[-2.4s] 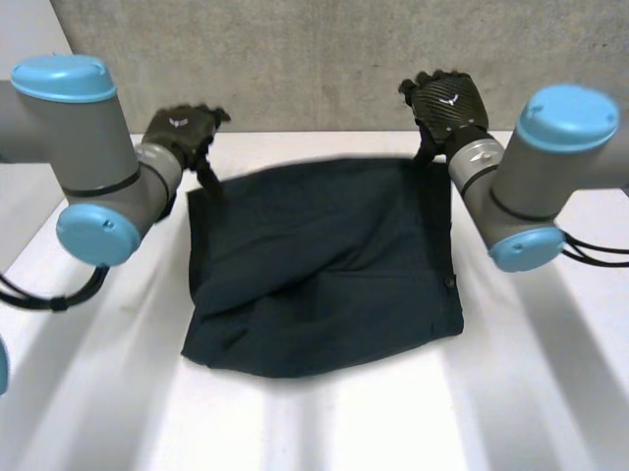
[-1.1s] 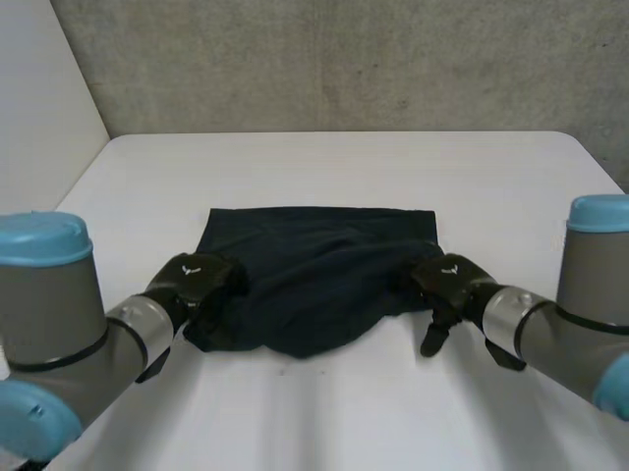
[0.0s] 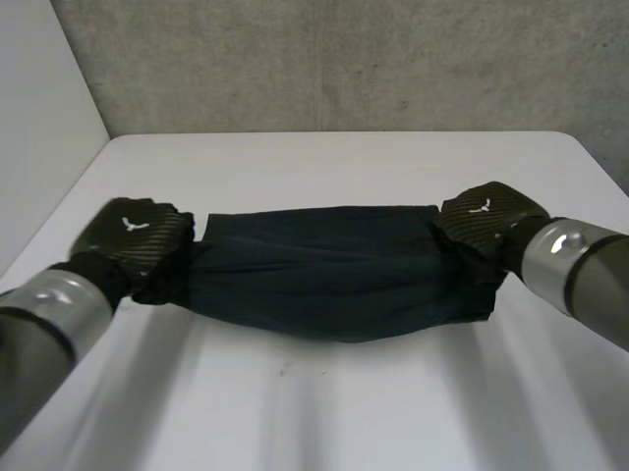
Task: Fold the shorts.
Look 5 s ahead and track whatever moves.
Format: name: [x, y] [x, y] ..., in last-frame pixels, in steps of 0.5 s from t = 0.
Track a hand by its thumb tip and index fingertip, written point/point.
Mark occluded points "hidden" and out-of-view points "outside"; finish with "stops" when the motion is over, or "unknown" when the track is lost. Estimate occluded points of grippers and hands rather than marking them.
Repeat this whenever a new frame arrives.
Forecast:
dark shorts: [324, 273] [314, 265] [298, 76] [313, 240] [314, 273] [314, 272] [319, 297] [323, 322] [322, 338] [318, 342] [315, 339]
left robot hand: [169, 292]/[189, 253] [166, 234]/[181, 200] outside [193, 280]/[204, 255] [173, 343]/[185, 304] [169, 339]/[185, 299] [160, 367]/[178, 326] [151, 396]/[172, 352] [190, 342]/[215, 290] [224, 277]/[250, 225] [204, 278]/[222, 242]
right robot hand: [462, 275]/[437, 238] [452, 232]/[431, 197] outside [405, 270]/[388, 243] [430, 348]/[407, 312] [432, 332]/[413, 294] [455, 355]/[430, 319] [477, 378]/[447, 343] [479, 393]/[448, 357] [472, 397]/[441, 360] [472, 395]/[439, 358]

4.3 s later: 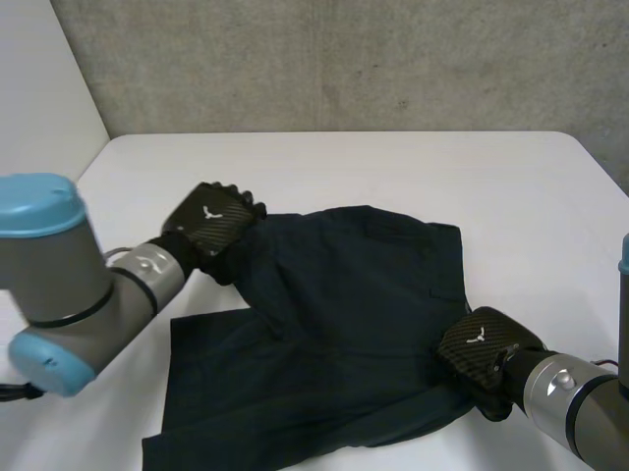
dark shorts: [319, 343] [316, 340] [312, 339] [308, 337] [309, 337] [315, 317] [307, 337] [322, 310] [325, 301] [324, 301] [340, 306]
left robot hand: [232, 277]/[261, 218] [212, 277]/[233, 235] [190, 292]/[205, 260] [159, 300]/[179, 239] [169, 378]/[190, 317] [164, 380]/[185, 332] [145, 351]/[168, 302] [188, 262]/[200, 231] [209, 282]/[226, 222] [209, 329]/[232, 247] [189, 318]/[212, 232]
right robot hand: [472, 397]/[442, 361] [472, 396]/[440, 359] [471, 396]/[438, 358] [466, 384]/[435, 343] [463, 371]/[432, 329] [478, 361]/[448, 317] [506, 335]/[470, 287] [460, 260]/[437, 229] [453, 292]/[434, 239] [459, 333]/[442, 274] [484, 332]/[469, 295]

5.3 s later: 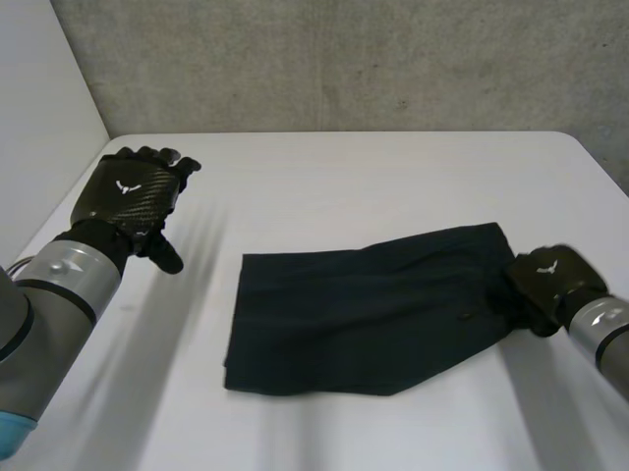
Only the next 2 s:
dark shorts: [364, 314] [344, 294] [332, 324] [332, 324] [327, 326]
left robot hand: [175, 268]/[197, 166] [171, 266]/[189, 163] [198, 231]/[215, 126] [293, 341]/[322, 253] [275, 348]/[292, 304]
right robot hand: [519, 322]/[499, 289] [263, 365]/[236, 329] [356, 265]/[322, 156] [418, 302]/[391, 213] [379, 329]/[349, 254]

